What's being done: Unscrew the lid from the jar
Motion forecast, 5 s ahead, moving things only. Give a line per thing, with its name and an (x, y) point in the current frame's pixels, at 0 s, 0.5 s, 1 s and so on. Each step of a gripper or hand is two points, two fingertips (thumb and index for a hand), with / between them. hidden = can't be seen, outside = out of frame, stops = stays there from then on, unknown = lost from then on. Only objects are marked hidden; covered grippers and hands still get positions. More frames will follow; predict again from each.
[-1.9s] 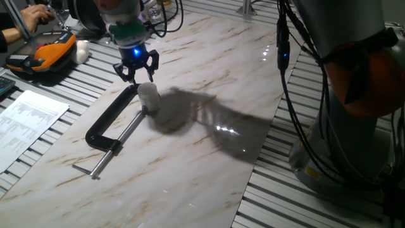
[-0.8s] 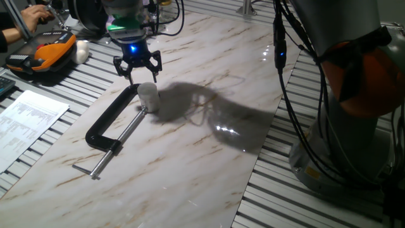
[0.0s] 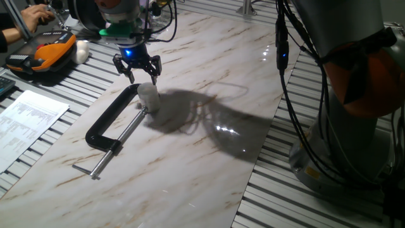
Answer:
gripper: (134, 81)/(153, 82) (132, 79)/(155, 83) (132, 77)/(154, 84) (133, 75)/(152, 86) (135, 76)/(153, 87) (137, 78)/(154, 90) (137, 80)/(155, 92) stops

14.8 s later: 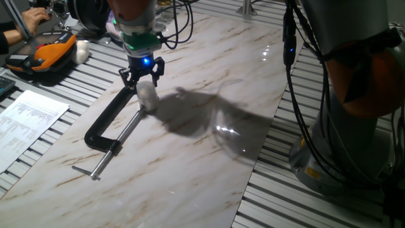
translucent plastic lid: (146, 87) (146, 87) (146, 87) (146, 86) (145, 82) (145, 80) (148, 76) (152, 73) (156, 70) (159, 68) (162, 67)
human hand: (42, 20)/(49, 18) (42, 20)/(49, 18) (42, 20)/(49, 17) (41, 19)/(48, 16) (40, 17)/(47, 14) (39, 16)/(46, 12) (39, 16)/(46, 11) (39, 16)/(46, 11) (37, 13)/(45, 8) stops
gripper: (136, 91)/(153, 85) (137, 92)/(152, 84) (137, 92)/(151, 83) (136, 91)/(150, 82) (134, 87)/(149, 78) (136, 85)/(149, 75) (140, 82)/(153, 72) (143, 76)/(156, 67) (148, 73)/(161, 64) (152, 73)/(165, 64) (154, 72)/(166, 63)

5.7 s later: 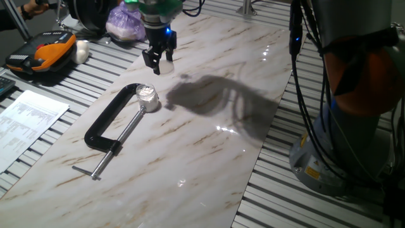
translucent plastic lid: (165, 67) (167, 69) (167, 71) (167, 72) (168, 73) (169, 75) (169, 78) (169, 80) (170, 82) (170, 83) (171, 85)
human hand: (40, 11)/(48, 6) (42, 11)/(50, 7) (43, 12)/(50, 7) (43, 12)/(51, 8) (44, 13)/(52, 8) (46, 14)/(53, 10) (46, 15)/(54, 12) (47, 16)/(54, 13) stops
gripper: (158, 72)/(169, 63) (159, 73)/(170, 64) (160, 75)/(171, 66) (160, 77)/(170, 66) (161, 77)/(171, 67) (162, 79)/(171, 70) (162, 82)/(172, 72) (162, 84)/(172, 74) (162, 86)/(172, 76) stops

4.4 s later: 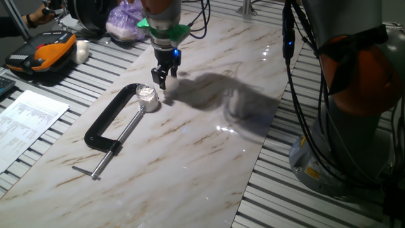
human hand: (47, 18)/(54, 15) (47, 19)/(54, 16) (47, 17)/(54, 13) (44, 13)/(52, 9) (42, 11)/(49, 7) (40, 9)/(48, 6) (37, 8)/(44, 4) (34, 6)/(42, 3) outside outside outside
gripper: (163, 87)/(173, 78) (164, 89)/(173, 79) (161, 88)/(174, 76) (159, 81)/(173, 69) (160, 78)/(169, 69) (163, 72)/(165, 70) (159, 70)/(159, 70) (152, 61)/(152, 61) (142, 47)/(142, 47) (140, 43)/(140, 43) (141, 43)/(141, 43)

